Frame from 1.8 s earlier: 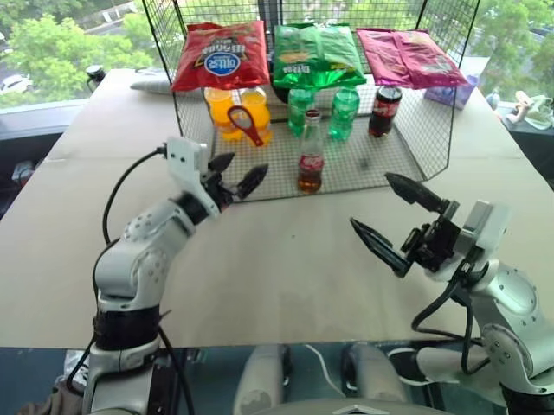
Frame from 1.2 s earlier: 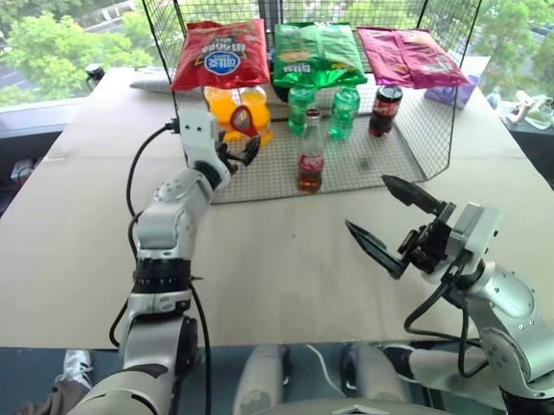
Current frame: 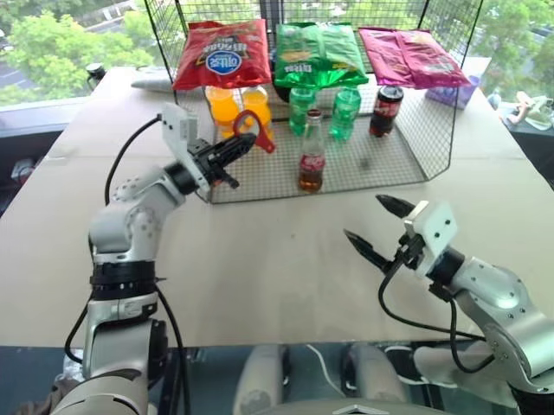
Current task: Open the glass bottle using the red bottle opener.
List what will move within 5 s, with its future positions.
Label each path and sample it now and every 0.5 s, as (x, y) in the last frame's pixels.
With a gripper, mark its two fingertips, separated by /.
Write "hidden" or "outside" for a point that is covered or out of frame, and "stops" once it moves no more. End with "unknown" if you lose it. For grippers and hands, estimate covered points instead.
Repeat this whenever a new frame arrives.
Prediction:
red bottle opener: (254, 131) (270, 167) (290, 189) (294, 194) (294, 194) (294, 194) (323, 189) (349, 184) (357, 183) (364, 182) (377, 180)
glass cola bottle: (311, 154) (306, 154) (306, 154) (306, 154) (306, 154) (306, 154) (309, 154) (313, 153) (313, 153) (309, 157) (297, 207)
red metal bottle cap: (313, 113) (306, 113) (306, 113) (306, 113) (306, 113) (306, 113) (310, 113) (315, 112) (315, 112) (305, 114) (293, 166)
left gripper: (251, 135)/(256, 136) (269, 170)/(272, 173) (287, 193)/(291, 197) (292, 197)/(295, 202) (292, 198)/(296, 202) (292, 198)/(296, 202) (283, 178)/(296, 192) (281, 148)/(307, 166) (307, 137)/(332, 155) (310, 146)/(330, 162) (300, 193)/(319, 216)
right gripper: (343, 229)/(376, 195) (322, 223)/(345, 199) (300, 216)/(314, 202) (294, 215)/(306, 205) (294, 216)/(304, 208) (294, 218)/(302, 210) (319, 208)/(328, 203) (342, 200)/(353, 196) (350, 200)/(360, 195) (357, 198)/(368, 194) (369, 197)/(379, 193)

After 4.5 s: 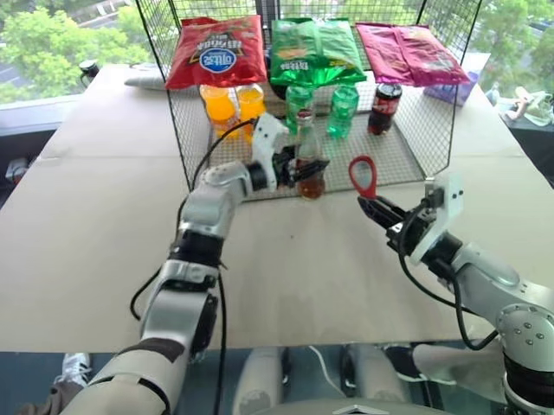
red bottle opener: (364, 182) (377, 180) (375, 180) (364, 175) (356, 181) (350, 182) (338, 180) (330, 186) (329, 183) (325, 185) (317, 187)
glass cola bottle: (309, 157) (297, 207) (303, 216) (303, 216) (302, 215) (302, 215) (303, 215) (303, 214) (303, 214) (301, 215) (298, 214)
red metal bottle cap: (305, 114) (293, 166) (304, 182) (304, 182) (302, 180) (303, 182) (304, 182) (303, 180) (304, 180) (299, 183) (294, 182)
left gripper: (310, 146)/(330, 162) (300, 193)/(319, 216) (308, 191)/(324, 226) (308, 189)/(325, 222) (306, 191)/(323, 218) (310, 179)/(330, 216) (307, 184)/(324, 205) (306, 186)/(323, 211) (306, 189)/(321, 218) (304, 186)/(322, 217) (301, 182)/(325, 212)
right gripper: (357, 198)/(368, 194) (369, 197)/(379, 193) (366, 196)/(377, 192) (360, 191)/(371, 185) (354, 197)/(365, 189) (349, 199)/(359, 190) (339, 196)/(349, 186) (333, 200)/(342, 190) (333, 194)/(341, 186) (331, 193)/(336, 184) (332, 198)/(336, 188)

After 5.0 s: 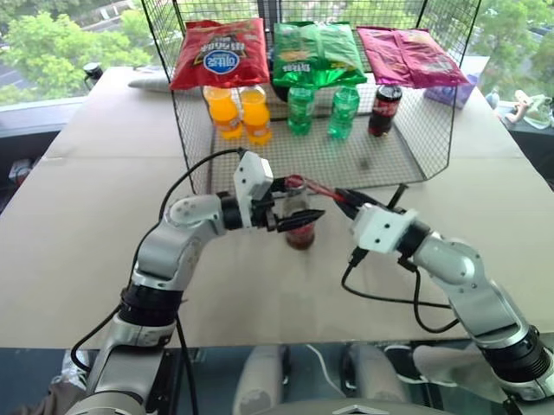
red bottle opener: (317, 187) (333, 174) (345, 169) (339, 170) (331, 168) (330, 166) (333, 166) (331, 164) stops
glass cola bottle: (298, 214) (310, 198) (317, 200) (315, 198) stops
red metal bottle cap: (294, 182) (306, 163) (321, 166) (318, 163) (315, 164) (313, 162) (313, 160) stops
left gripper: (301, 182)/(325, 212) (308, 179)/(326, 209) (311, 179)/(325, 209) (314, 178)/(329, 207) (316, 177)/(333, 205) (317, 177)/(335, 201) (317, 177)/(335, 200) (319, 177)/(335, 198) stops
right gripper: (332, 198)/(336, 188) (338, 183)/(343, 174) (349, 179)/(354, 171) (344, 178)/(349, 170) (338, 176)/(343, 167) (339, 174)/(344, 165) (342, 174)/(347, 164) (338, 172)/(344, 163) (335, 170)/(342, 162) stops

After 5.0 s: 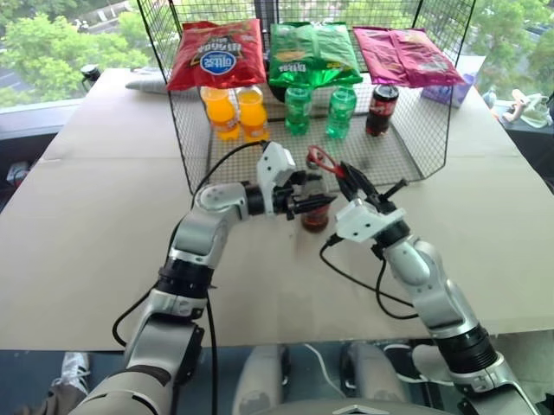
red bottle opener: (327, 163) (329, 162) (331, 162) (333, 163) (340, 163) (347, 156) (356, 171) (367, 200) (367, 217) (369, 224) (370, 227)
red metal bottle cap: (315, 156) (317, 156) (319, 156) (320, 157) (325, 159) (325, 160) hidden hidden hidden hidden (265, 180)
left gripper: (323, 177)/(338, 197) (321, 170)/(338, 196) (319, 162)/(338, 193) (324, 170)/(338, 189) (328, 171)/(340, 192) (328, 172)/(341, 192) (326, 172)/(340, 191) (325, 171)/(339, 190) (312, 174)/(327, 198) (293, 178)/(310, 209) (267, 198)/(287, 231)
right gripper: (334, 169)/(341, 162) (336, 169)/(343, 162) (339, 169)/(345, 162) (341, 169)/(348, 161) (350, 166)/(354, 157) (357, 159)/(360, 150) (362, 178)/(366, 171) (368, 213)/(375, 208) (369, 228)/(384, 217) (374, 232)/(399, 211) (389, 251)/(420, 224)

